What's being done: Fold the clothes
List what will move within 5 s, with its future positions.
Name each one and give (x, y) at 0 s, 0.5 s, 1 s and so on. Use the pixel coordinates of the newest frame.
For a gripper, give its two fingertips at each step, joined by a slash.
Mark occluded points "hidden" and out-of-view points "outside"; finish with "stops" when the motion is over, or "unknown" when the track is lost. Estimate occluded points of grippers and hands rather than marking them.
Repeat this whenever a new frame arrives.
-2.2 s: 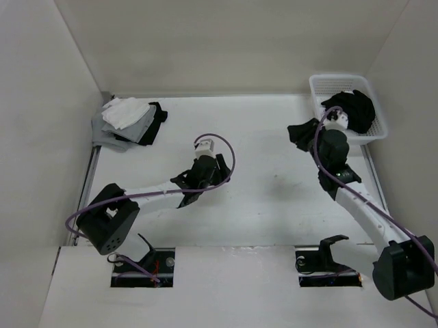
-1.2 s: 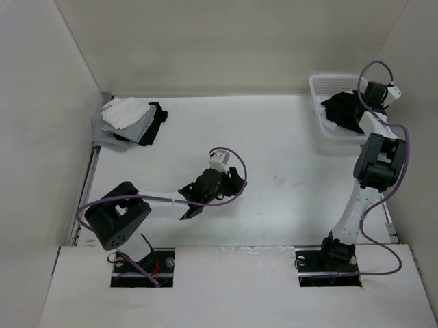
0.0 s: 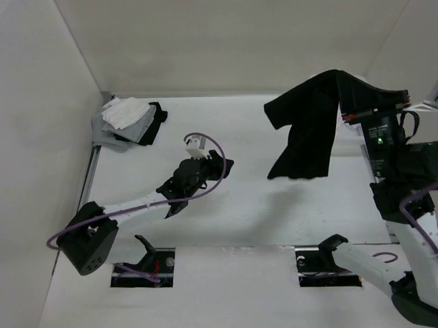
black tank top: (308, 124) (261, 149) (233, 159) (233, 159) (233, 159) (231, 164) (229, 170) (228, 174) (231, 176) (234, 168) (234, 168)
robot's left gripper: (222, 160)/(232, 161) (195, 162)/(204, 159) (197, 183)/(204, 182) (204, 204)/(216, 204) (205, 203)/(216, 202) (211, 204)/(217, 203) (204, 161)/(206, 161) (150, 92)/(153, 92) (174, 94)/(176, 93) (174, 101)/(182, 97) (174, 175)/(179, 173)
robot's right gripper: (340, 67)/(340, 67) (245, 100)/(245, 100) (252, 130)/(252, 130) (234, 213)/(244, 212) (228, 210)/(230, 210) (235, 205)/(235, 205) (247, 180)/(247, 180) (319, 98)/(319, 98) (276, 91)/(276, 91) (262, 86)/(268, 88) (271, 176)/(271, 176)

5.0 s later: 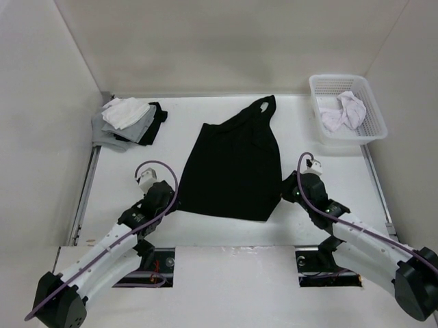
black tank top: (234, 168) (234, 168) (235, 167) (236, 166) (238, 171) (241, 169) (241, 168) (241, 168) (242, 161) (230, 142) (214, 132)
robot's left gripper: (171, 201)/(179, 196) (169, 209)/(176, 204) (172, 195)/(174, 194) (172, 181)/(174, 180) (163, 174)/(165, 173) (164, 175)/(166, 173) (165, 173)/(167, 171) (167, 172)/(169, 171) (167, 163)/(169, 162) (81, 85)/(81, 84) (116, 69)/(118, 67)
robot's right gripper: (275, 185)/(277, 185) (275, 186)/(277, 187) (276, 189)/(282, 192) (275, 188)/(275, 188) (269, 184)/(269, 184) (276, 166)/(279, 168) (271, 199)/(274, 200) (271, 202)/(274, 203) (268, 180)/(268, 180) (394, 73)/(394, 73) (302, 68)/(302, 68)

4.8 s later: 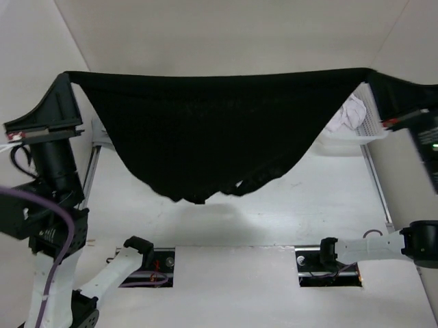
black tank top: (214, 127) (214, 143) (223, 71) (225, 128) (229, 168) (233, 150) (235, 138) (235, 137) (234, 137) (230, 139) (219, 143)
robot's left gripper: (66, 72)/(67, 70) (138, 63)/(140, 62) (131, 43)/(132, 41) (159, 154)/(160, 153) (162, 190)/(163, 189) (184, 128)/(186, 127) (180, 101)/(186, 96) (179, 161)/(185, 156) (183, 154)/(185, 151) (168, 164)/(169, 163) (165, 168)/(166, 167)
robot's right gripper: (368, 67)/(368, 67) (270, 53)/(270, 53) (290, 35)/(290, 35) (271, 168)/(271, 168) (263, 228)/(263, 228) (284, 151)/(284, 151) (283, 113)/(288, 118) (271, 155)/(271, 155) (274, 168)/(276, 169) (275, 171)/(280, 175) (267, 179)/(273, 183)

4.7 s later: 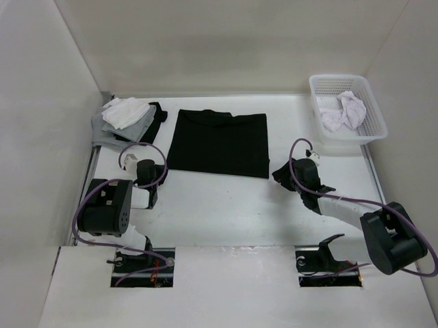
black tank top: (219, 143) (219, 143) (219, 143) (219, 145) (217, 178) (218, 178) (220, 160) (220, 174) (220, 177) (221, 178) (233, 177)
robot's left gripper: (165, 167)/(166, 166) (166, 168)/(166, 167) (166, 168)/(167, 167) (166, 167)/(167, 165) (144, 133)/(145, 132) (161, 136)/(162, 134) (167, 130)/(168, 129) (161, 166)/(162, 165) (158, 177)/(160, 174) (173, 173)/(176, 170) (187, 174)/(190, 171)
robot's right gripper: (273, 173)/(279, 177) (266, 178)/(271, 181) (266, 176)/(269, 178) (267, 173)/(267, 173) (292, 155)/(292, 155) (281, 144)/(281, 144) (279, 136)/(279, 136) (276, 176)/(276, 176) (277, 190)/(280, 192) (269, 180)/(271, 182) (289, 163)/(289, 163)

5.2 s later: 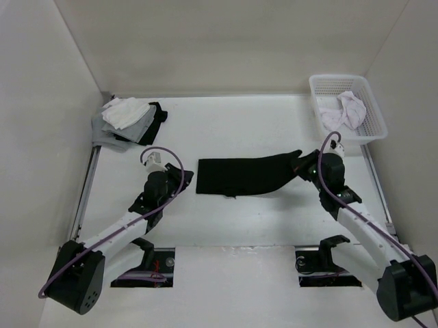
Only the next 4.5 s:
black tank top: (245, 176) (237, 177) (234, 177) (233, 177) (231, 177) stops
robot's left gripper: (188, 174)/(191, 172) (184, 167)/(187, 165) (177, 168)/(180, 166) (218, 175)/(221, 173) (215, 187)/(218, 186) (207, 180)/(211, 179) (184, 168)/(191, 165) (179, 173)/(188, 168) (181, 174)/(191, 170) (185, 174)/(194, 171)
robot's right gripper: (291, 160)/(291, 160) (240, 158)/(240, 158) (206, 175)/(212, 174) (229, 161)/(229, 161) (217, 164)/(217, 164) (219, 153)/(219, 153) (256, 135)/(257, 136) (280, 155)/(284, 158) (286, 155)/(291, 158) (284, 157)/(289, 161)

